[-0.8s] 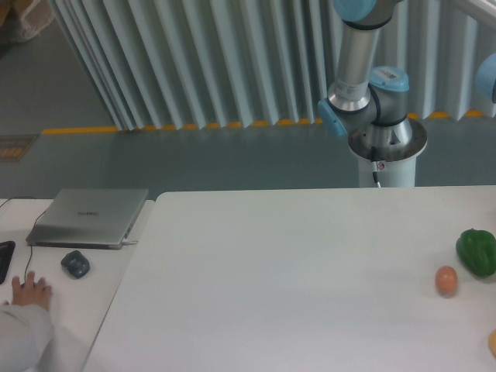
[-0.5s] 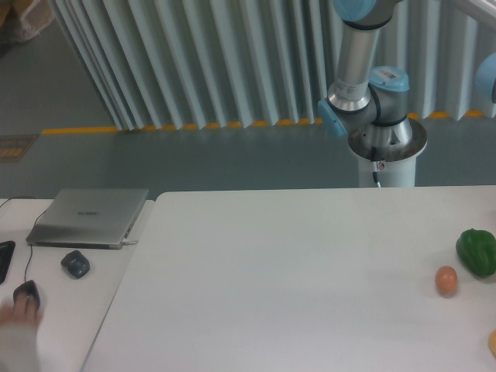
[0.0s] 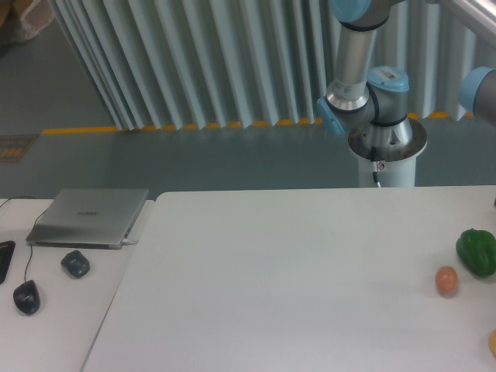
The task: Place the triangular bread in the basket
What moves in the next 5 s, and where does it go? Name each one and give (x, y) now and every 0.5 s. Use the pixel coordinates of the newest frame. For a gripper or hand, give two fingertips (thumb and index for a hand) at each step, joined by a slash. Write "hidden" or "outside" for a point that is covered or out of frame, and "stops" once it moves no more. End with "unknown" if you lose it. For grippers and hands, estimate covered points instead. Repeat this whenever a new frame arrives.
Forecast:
human hand: outside outside outside outside (1, 305)/(12, 275) (6, 298)/(18, 276) (9, 295)/(24, 274) stops
gripper: outside outside/(494, 253) outside outside outside outside outside outside outside outside outside

